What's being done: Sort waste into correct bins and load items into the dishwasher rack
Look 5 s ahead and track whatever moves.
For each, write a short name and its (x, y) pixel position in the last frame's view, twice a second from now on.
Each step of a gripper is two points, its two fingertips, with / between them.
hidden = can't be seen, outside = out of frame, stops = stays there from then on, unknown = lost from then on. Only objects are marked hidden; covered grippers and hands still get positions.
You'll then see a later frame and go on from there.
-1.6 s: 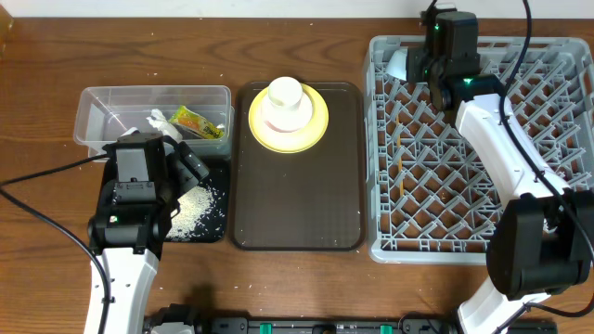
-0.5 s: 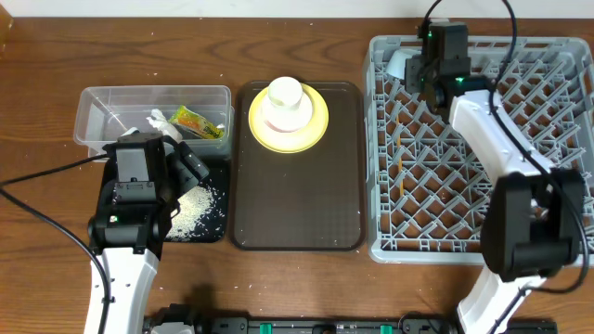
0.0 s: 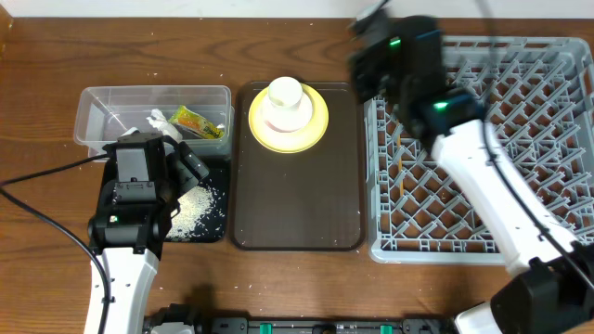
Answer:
white cup: (285, 95) (285, 95) (285, 95) (285, 95) (285, 95) (285, 94) (286, 94) hidden hidden hidden (297, 132)
pale pink bowl: (287, 109) hidden hidden hidden (287, 109) hidden hidden hidden hidden (303, 136) (303, 136)
yellow plate: (289, 118) (289, 118) (289, 118) (289, 118) (289, 118) (289, 118) (290, 121) (296, 135) (298, 145) stops
right gripper: (364, 95)/(369, 63) (324, 115)/(337, 86) (283, 136)/(304, 109) (269, 146)/(292, 120) (270, 144)/(292, 118) (275, 140)/(296, 115) (286, 140)/(306, 116) (291, 155)/(310, 131) (287, 158)/(308, 132) (288, 141)/(312, 114) (293, 137)/(316, 110)

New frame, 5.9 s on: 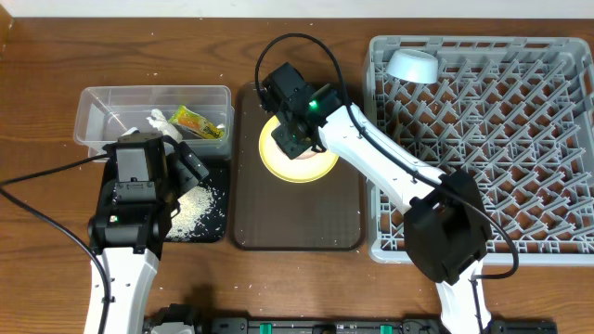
white cup: hidden hidden hidden hidden (352, 87) (381, 80) (368, 93) (361, 97) (366, 95) (384, 86) (385, 82)
right gripper: (286, 143)/(310, 117) (287, 144)/(311, 119) (288, 143)/(310, 118) (289, 141)/(309, 117) (356, 95)/(360, 72) (382, 74)/(390, 82) (370, 87)/(379, 94) (366, 95)/(373, 100) (371, 99)/(378, 99) (386, 101)/(393, 93) (385, 100)/(393, 91)

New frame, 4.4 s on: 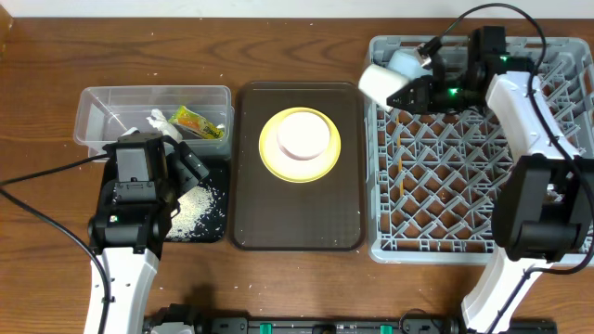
white cup: (383, 87) (385, 83) (388, 79) (390, 78) (390, 78) (389, 78) (390, 82) (396, 110) stops
right gripper: (386, 101)/(393, 94) (385, 100)/(393, 92) (385, 104)/(395, 92) (385, 105)/(395, 87) (384, 100)/(392, 78) (384, 96)/(389, 69) (385, 98)/(388, 68) (390, 109)/(388, 71) (363, 120)/(363, 86) (291, 154)/(313, 126) (293, 164)/(315, 139)

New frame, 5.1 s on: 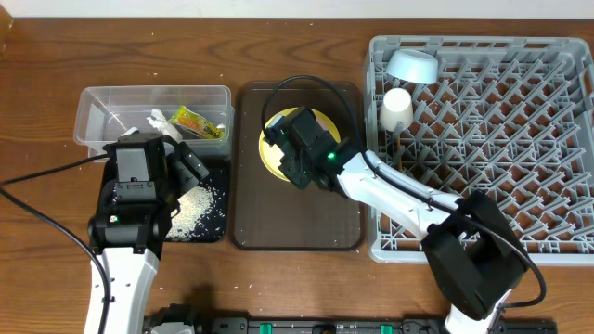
pale pink bowl: (303, 136) (304, 137) (306, 137) (311, 138) (316, 140) (316, 126) (345, 109) (388, 119) (390, 128) (392, 133) (389, 133)
right gripper: (293, 166)/(316, 142) (298, 168)/(320, 144) (298, 166)/(319, 143) (302, 165)/(317, 146) (305, 163)/(314, 151) (307, 149)/(315, 139) (338, 122)/(345, 119) (381, 117)/(387, 122) (385, 123)/(391, 128) stops

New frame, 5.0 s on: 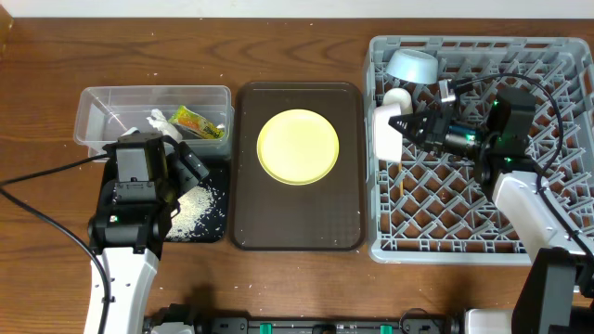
pale pink bowl: (389, 133) (399, 142) (406, 156) stops
yellow plate: (298, 147) (298, 147) (298, 147) (298, 147) (298, 147) (298, 147) (298, 147) (295, 152) (286, 171) (281, 181) (279, 185)
right gripper: (388, 121)/(394, 126) (407, 132)/(410, 136) (429, 135)/(433, 124) (448, 111)/(449, 102) (431, 95)/(432, 83) (373, 110)/(375, 91) (302, 155)/(318, 133) (280, 179)/(295, 161) (270, 193)/(286, 174) (279, 182)/(297, 162) (300, 171)/(318, 151)

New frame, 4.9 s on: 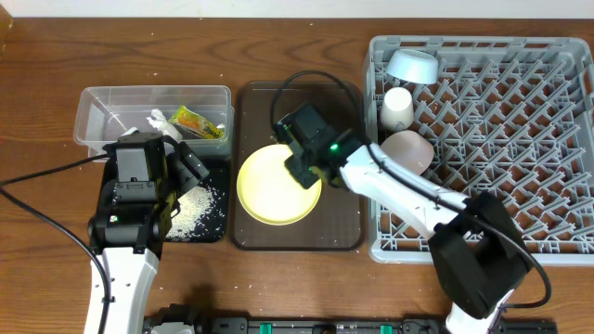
yellow plate: (279, 185) (279, 185) (279, 185) (281, 185) (286, 183) (288, 186) (289, 189) (324, 165) (389, 117) (441, 95) (453, 118)
right gripper: (298, 172)/(316, 151) (306, 171)/(323, 152) (312, 173)/(328, 155) (315, 177)/(329, 160) (318, 174)/(326, 164) (319, 174)/(326, 165) (320, 174)/(326, 166) (348, 156)/(355, 148) (400, 121)/(407, 115) (443, 105)/(451, 100) (454, 120)/(461, 115)

